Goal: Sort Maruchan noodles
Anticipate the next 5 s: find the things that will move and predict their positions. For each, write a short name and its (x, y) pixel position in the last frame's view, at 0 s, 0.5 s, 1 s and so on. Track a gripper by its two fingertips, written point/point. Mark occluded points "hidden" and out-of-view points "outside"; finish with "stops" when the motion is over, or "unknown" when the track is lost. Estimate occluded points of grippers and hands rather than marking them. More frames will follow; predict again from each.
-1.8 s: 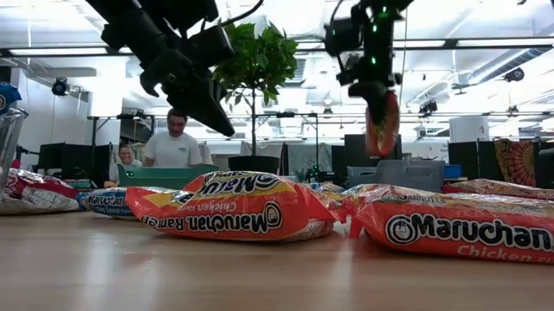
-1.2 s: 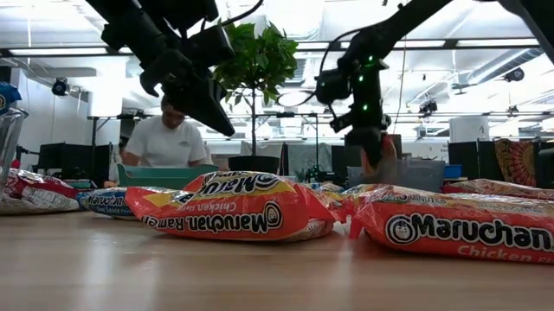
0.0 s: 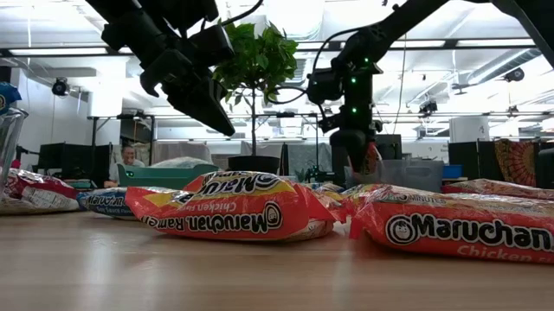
orange Maruchan ramen packet: (365, 168) (366, 168) (378, 171) (390, 174) (402, 177) (402, 177) (402, 177) (402, 177) (402, 177) hidden hidden
orange Maruchan ramen packet: (370, 198) (370, 198) (370, 198) (370, 198) (370, 198) (370, 198) (370, 198) (370, 198) (370, 198) (352, 196) (341, 196)
robot's left gripper: (231, 133)/(231, 133) (231, 133)/(231, 133) (231, 133)/(231, 133) (231, 133)/(231, 133) (231, 133)/(231, 133) (228, 137)/(228, 137) (242, 125)/(242, 125) (276, 114)/(276, 114) (294, 131)/(294, 131) (307, 123)/(307, 123) (308, 121)/(308, 121)
robot's right gripper: (361, 165)/(364, 163) (361, 165)/(365, 162) (362, 164)/(363, 163) (347, 155)/(357, 150) (321, 124)/(332, 123) (332, 103)/(340, 105) (373, 134)/(384, 137) (403, 168)/(412, 167) (400, 178)/(404, 177) (390, 197)/(391, 197) (368, 161)/(368, 161)

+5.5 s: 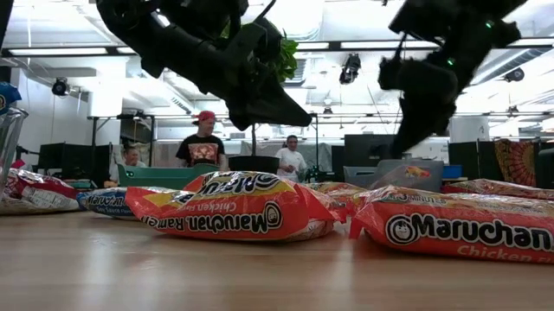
orange Maruchan ramen packet: (333, 196) (333, 196) (333, 196) (333, 196) (329, 194) (325, 187) (327, 178) (332, 155) (366, 117) (387, 118) (386, 141)
robot's left gripper: (307, 121)/(307, 121) (315, 156)/(315, 156) (307, 200)/(307, 200) (303, 220)/(303, 220) (303, 221)/(303, 221) (303, 221)/(303, 221) (304, 219)/(304, 219) (289, 181)/(289, 181) (280, 92)/(280, 92) (273, 94)/(273, 94) (269, 100)/(269, 100)
robot's right gripper: (396, 154)/(396, 154) (401, 171)/(401, 171) (387, 166)/(399, 174) (371, 171)/(391, 188) (338, 177)/(354, 201) (321, 162)/(330, 183) (319, 170)/(322, 177) (326, 136)/(326, 137) (352, 87)/(353, 87) (384, 111)/(384, 111) (381, 146)/(381, 146)

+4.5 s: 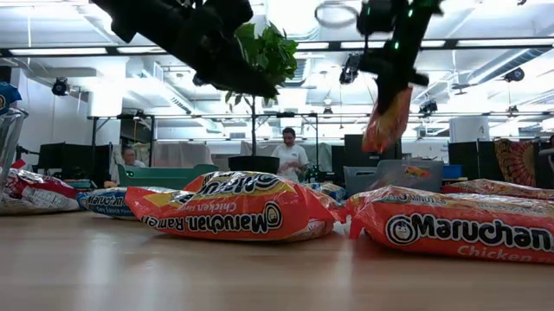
orange Maruchan ramen packet: (387, 118) (386, 141) (384, 164) (380, 168) (376, 172) (371, 175) (370, 170) stops
dark red Maruchan ramen packet: (497, 194) (497, 194) (497, 194) (497, 194) (497, 194) (497, 194) (497, 194) (497, 194) (497, 194) (449, 194) (412, 194)
robot's left gripper: (273, 94)/(273, 94) (269, 100)/(269, 100) (268, 101)/(268, 101) (267, 103)/(267, 103) (266, 104)/(266, 104) (266, 104)/(266, 104) (266, 104)/(266, 104) (264, 107)/(264, 107) (263, 108)/(263, 108) (265, 105)/(265, 105) (272, 95)/(272, 95)
robot's right gripper: (384, 111)/(384, 111) (381, 146)/(381, 146) (384, 152)/(389, 152) (386, 134)/(392, 132) (386, 147)/(386, 147) (371, 166)/(371, 166) (366, 158)/(366, 158) (372, 133)/(372, 133) (432, 127)/(432, 127) (468, 191)/(468, 191) (387, 134)/(387, 134)

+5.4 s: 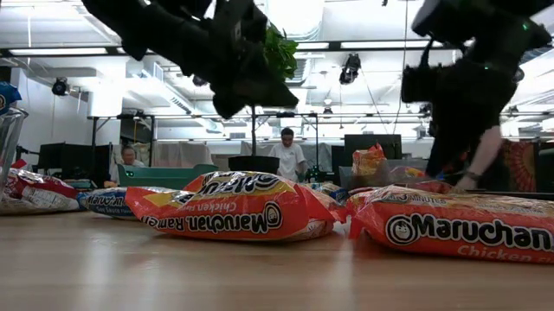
dark red Maruchan ramen packet: (409, 194) (406, 193) (406, 193) (405, 193) (400, 186) (384, 159) (375, 159) (369, 160) (368, 164) (360, 179) (362, 192)
robot's left gripper: (295, 103)/(295, 103) (341, 140)/(342, 139) (364, 179)/(375, 185) (360, 193)/(374, 201) (371, 191)/(372, 192) (353, 120)/(353, 120) (345, 100)/(345, 100) (345, 108)/(345, 108) (345, 108)/(345, 108) (334, 77)/(335, 76) (327, 140)/(338, 137)
robot's right gripper: (430, 171)/(430, 172) (433, 199)/(433, 199) (432, 201)/(433, 201) (429, 198)/(429, 198) (426, 187)/(426, 187) (408, 97)/(408, 98) (414, 92)/(414, 92) (402, 113)/(401, 120) (377, 155)/(381, 155) (374, 140)/(374, 140) (393, 131)/(393, 131)

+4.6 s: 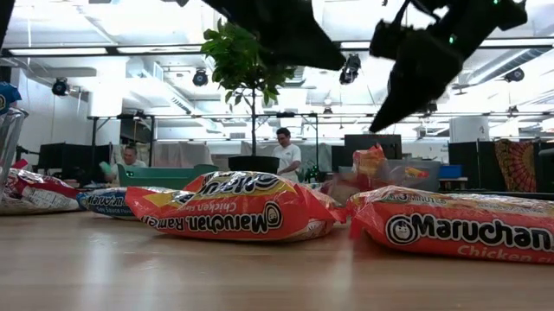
dark red Maruchan ramen packet: (358, 190) (363, 192) (363, 193) (362, 193) (359, 191) (357, 162) (356, 123) (360, 84) (360, 82) (362, 83) (367, 82)
robot's left gripper: (338, 67)/(339, 65) (319, 158)/(331, 159) (325, 196)/(330, 198) (317, 203)/(320, 204) (318, 203)/(321, 204) (316, 190)/(319, 190) (311, 76)/(313, 74) (326, 22)/(331, 10) (304, 65)/(319, 49) (310, 84)/(325, 60) (339, 82)/(352, 58)
robot's right gripper: (374, 129)/(374, 129) (403, 146)/(403, 146) (394, 166)/(406, 179) (364, 171)/(385, 193) (338, 175)/(349, 194) (339, 168)/(339, 170) (351, 108)/(350, 109) (362, 67)/(362, 68) stops

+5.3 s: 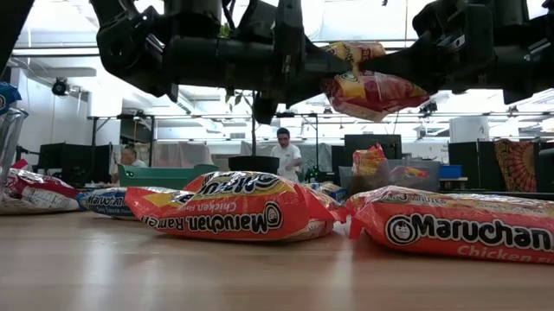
dark red Maruchan ramen packet: (370, 81) (357, 68) (286, 90) (215, 112) (144, 134) (151, 159) (149, 165) (144, 170) stops
small potted tree: (253, 102) (253, 102) (253, 102) (253, 102) (253, 102) (253, 102) (253, 102) (253, 102) (254, 101) (248, 97) (236, 92)
robot's left gripper: (341, 76)/(347, 65) (334, 54)/(334, 53) (215, 66)/(215, 66) (155, 92)/(155, 92) (147, 125)/(147, 125) (156, 148)/(157, 148) (152, 158)/(153, 158) (142, 155)/(144, 157) (153, 146)/(156, 146) (192, 110)/(194, 108) (179, 115)/(180, 114)
robot's right gripper: (361, 68)/(359, 71) (363, 56)/(356, 68) (355, 71)/(354, 80) (355, 73)/(354, 80) (357, 78)/(356, 84) (357, 78)/(356, 84) (358, 79)/(356, 85) (358, 80)/(357, 86) (360, 83)/(358, 89) (361, 86)/(361, 93) (361, 87)/(362, 92)

